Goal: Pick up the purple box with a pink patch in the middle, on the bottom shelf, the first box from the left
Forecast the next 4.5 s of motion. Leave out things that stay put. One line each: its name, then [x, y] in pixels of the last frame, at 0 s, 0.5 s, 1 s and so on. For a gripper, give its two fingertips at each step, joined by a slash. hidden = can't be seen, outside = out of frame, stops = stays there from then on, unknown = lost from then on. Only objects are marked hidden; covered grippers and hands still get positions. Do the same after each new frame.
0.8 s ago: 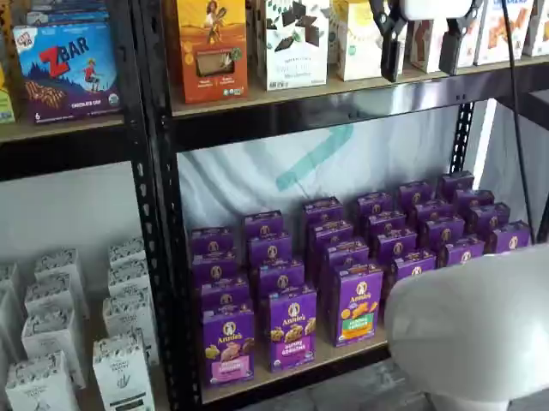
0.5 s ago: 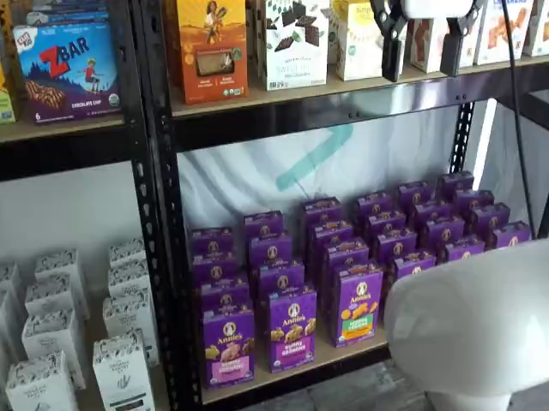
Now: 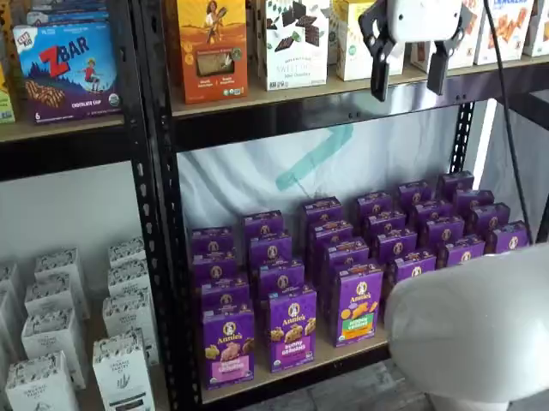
white robot gripper with black fingers: [380, 101]/[437, 94] [362, 150]/[416, 141] [343, 198]/[393, 187] [324, 240]/[370, 229] [310, 271]/[355, 259] [295, 291]/[340, 279] [279, 307]/[324, 295] [267, 317]/[311, 305] [256, 323]/[300, 312] [250, 327]/[293, 317]

